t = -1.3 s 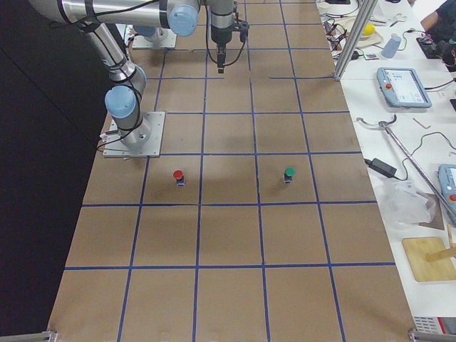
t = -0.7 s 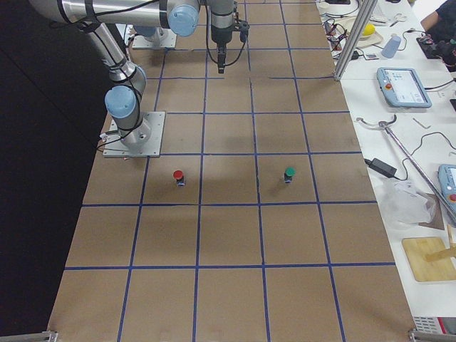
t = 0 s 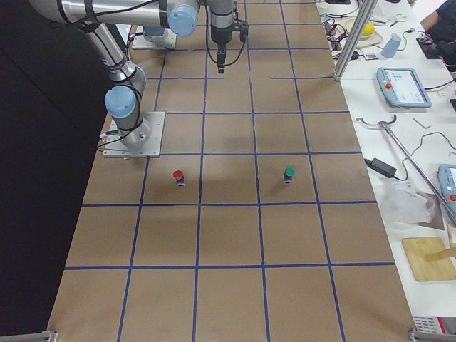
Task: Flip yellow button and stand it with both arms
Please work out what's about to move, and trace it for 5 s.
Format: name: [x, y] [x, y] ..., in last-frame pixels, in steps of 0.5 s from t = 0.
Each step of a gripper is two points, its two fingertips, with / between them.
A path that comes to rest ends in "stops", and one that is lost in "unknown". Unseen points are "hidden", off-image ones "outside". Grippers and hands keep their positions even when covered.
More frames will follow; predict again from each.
robot's left gripper: outside outside [241, 0]/[235, 7] [239, 4]/[234, 10] [238, 7]/[235, 10] [242, 4]/[239, 7] [242, 6]/[239, 7] [237, 12]/[236, 10] [227, 8]/[227, 3] outside outside
robot's right gripper: [222, 59]/[221, 73] [222, 59]/[221, 73] [222, 59]/[221, 73] [222, 59]/[221, 73] [222, 59]/[221, 73] [222, 58]/[222, 72] [226, 56]/[225, 71] [233, 46]/[228, 64] [244, 31]/[231, 49] [247, 13]/[229, 28] [240, 1]/[221, 13]

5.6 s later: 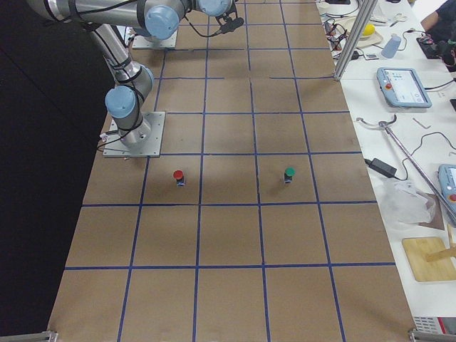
yellow push button: hidden hidden hidden hidden hidden hidden hidden hidden [219, 48] [220, 67] [221, 96]
robot's left gripper: outside outside outside outside outside outside outside [234, 0]/outside [241, 4]/outside outside outside
robot's right gripper: outside/[220, 7] outside/[220, 4] outside/[219, 2] outside outside outside outside [236, 13]/[227, 18] [227, 40]/[221, 48] [222, 70]/[221, 78] [222, 94]/[225, 101]

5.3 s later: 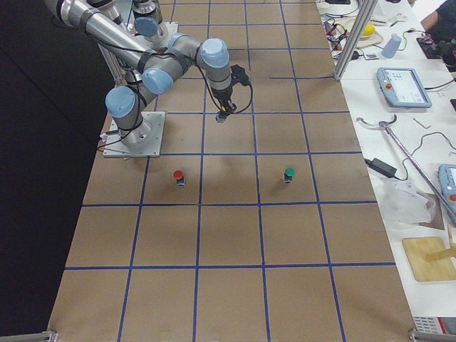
yellow push button: [222, 115] [225, 135] [228, 156] [231, 169] [232, 175] stops
robot's right gripper: [224, 107]/[229, 113] [225, 131]/[233, 136] [227, 149]/[235, 152] [227, 166]/[237, 169] [229, 169]/[238, 171] [224, 167]/[239, 170] [222, 161]/[242, 168] [222, 142]/[242, 152] [219, 109]/[234, 124] [212, 82]/[217, 100] [206, 66]/[203, 83]

